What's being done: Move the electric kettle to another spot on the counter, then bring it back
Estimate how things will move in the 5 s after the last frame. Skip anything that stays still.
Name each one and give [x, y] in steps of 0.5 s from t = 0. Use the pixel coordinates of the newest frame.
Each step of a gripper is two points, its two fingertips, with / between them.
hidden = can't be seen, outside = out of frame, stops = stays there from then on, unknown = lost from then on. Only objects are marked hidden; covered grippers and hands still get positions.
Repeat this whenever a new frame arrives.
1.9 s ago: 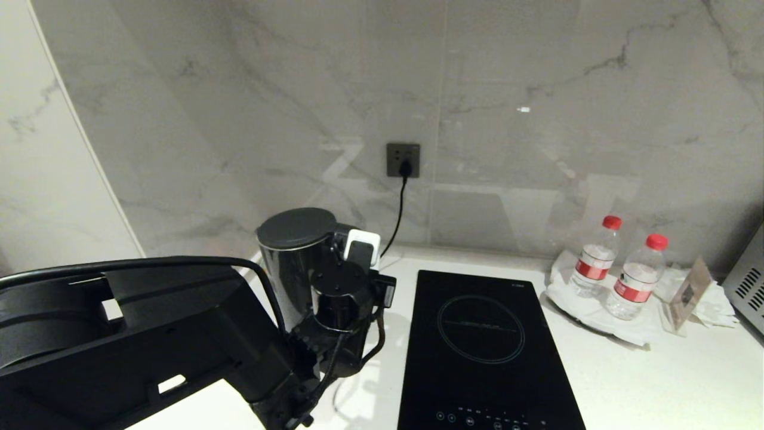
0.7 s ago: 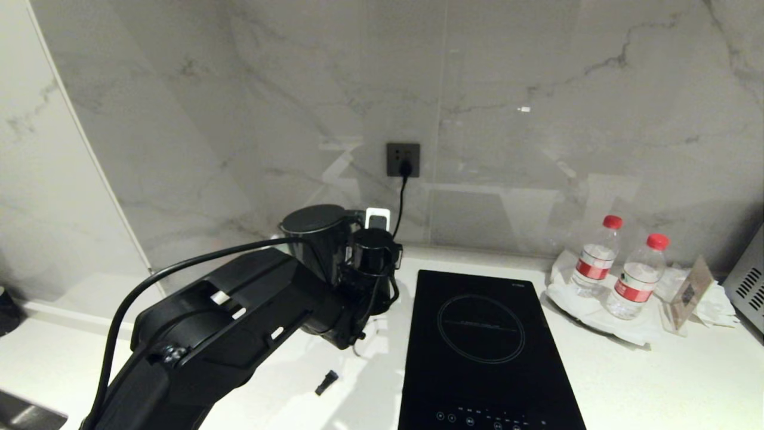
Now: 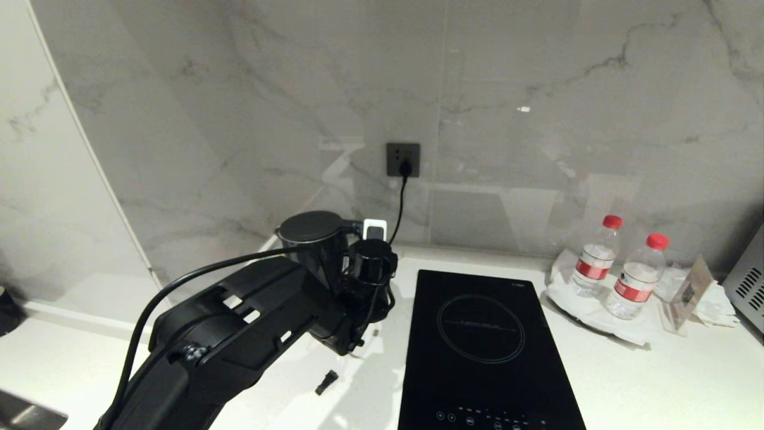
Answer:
robot's left gripper: [358, 241]/[367, 241] [353, 241]/[375, 242] [350, 258]/[389, 261] [333, 274]/[383, 276] [316, 258]/[346, 255] [322, 244]/[324, 244] [206, 189]/[209, 189] outside outside outside outside

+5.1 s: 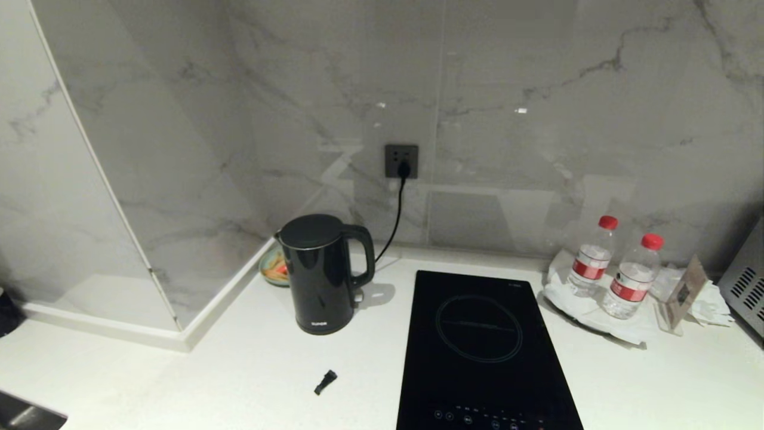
black electric kettle: [322, 274] [290, 278] [257, 282] [232, 282] [223, 274] [218, 270] stops
round black kettle base: [325, 311] [297, 315] [268, 320] [248, 322] [242, 315] stops
robot's left gripper: outside outside outside outside outside outside outside [90, 253]/[93, 253] [219, 329]/[221, 330] [285, 346]/[287, 347] [342, 324]/[344, 325]

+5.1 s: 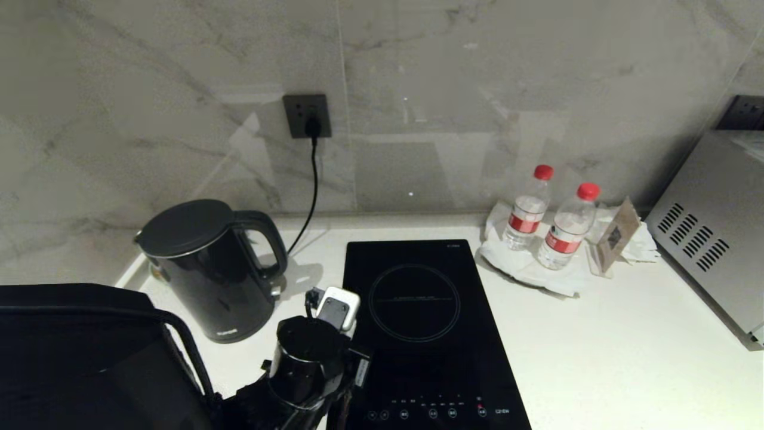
robot's left gripper: [346, 320]/[348, 321] [343, 298]/[357, 303] [317, 291]/[352, 301] [293, 289]/[337, 299] [280, 287]/[328, 296] [278, 291]/[325, 300] [278, 292]/[325, 301] [279, 286]/[328, 294] [280, 300]/[330, 309] [282, 301]/[331, 308] [273, 302]/[321, 308]

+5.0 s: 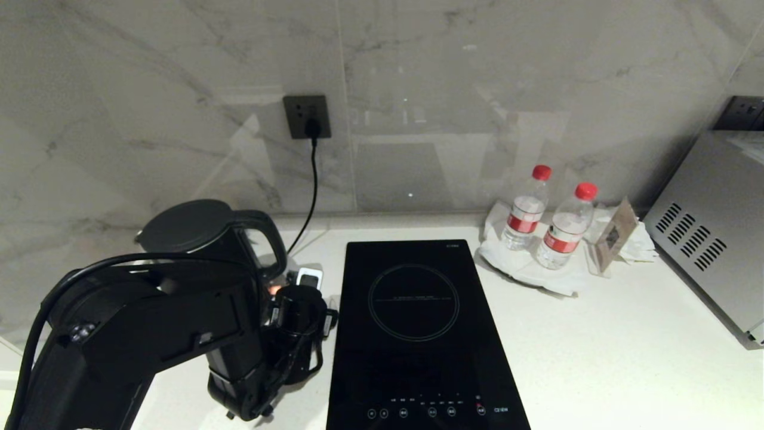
robot's left gripper: [273, 302]/[321, 308] [275, 299]/[323, 306] [288, 305]/[337, 315] [298, 280]/[356, 294] [284, 251]/[343, 260] [270, 254]/[328, 261] [267, 247]/[324, 252] [257, 247]/[313, 251] [248, 237]/[304, 238] [240, 241]/[296, 237] [244, 243]/[299, 240]

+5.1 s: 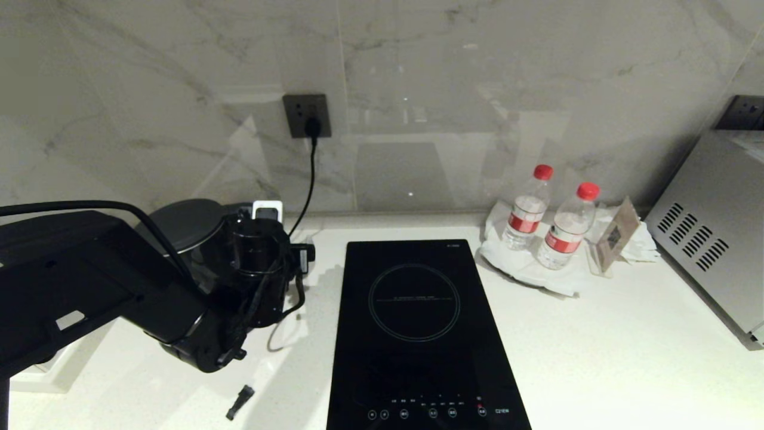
black electric kettle: [211, 270] [213, 269] [222, 263] [223, 263] [231, 259] [229, 258] [223, 260] stops
robot's left gripper: [245, 243]/[300, 240] [259, 239]/[292, 237] [272, 238]/[281, 238] [271, 246]/[280, 246] [277, 264]/[286, 265] [278, 253]/[286, 254] [264, 252]/[298, 253] [254, 242]/[301, 240] [255, 240]/[306, 239] [250, 237]/[303, 235] [249, 238]/[301, 236]

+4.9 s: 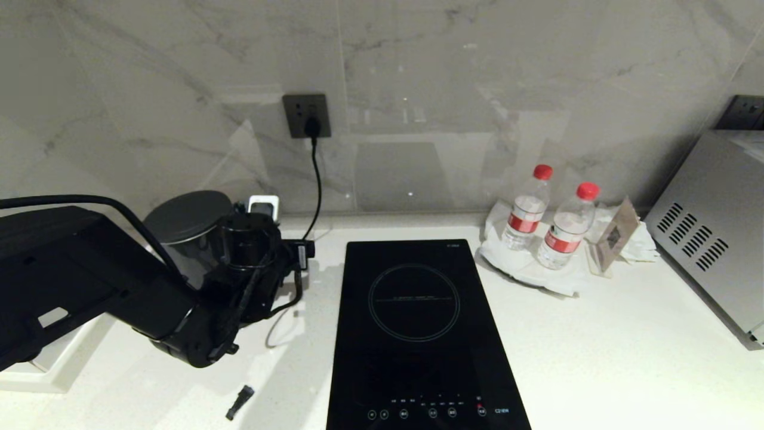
black electric kettle: [218, 259] [220, 259] [215, 256] [197, 231] [150, 259] [105, 297] [83, 317] [81, 322] [78, 333] [66, 350] [54, 379]
round black kettle base: hidden hidden [245, 303] [245, 303] [245, 303] [245, 303] [246, 305] [253, 314] [258, 321] stops
robot's left gripper: [248, 238]/[302, 235] [263, 239]/[287, 238] [266, 226]/[278, 226] [251, 198]/[263, 199] [220, 221]/[234, 222] [184, 259]/[200, 261] [154, 272]/[171, 271] [152, 275]/[170, 274] [153, 281]/[170, 281] [140, 300]/[158, 299] [126, 338]/[144, 336]

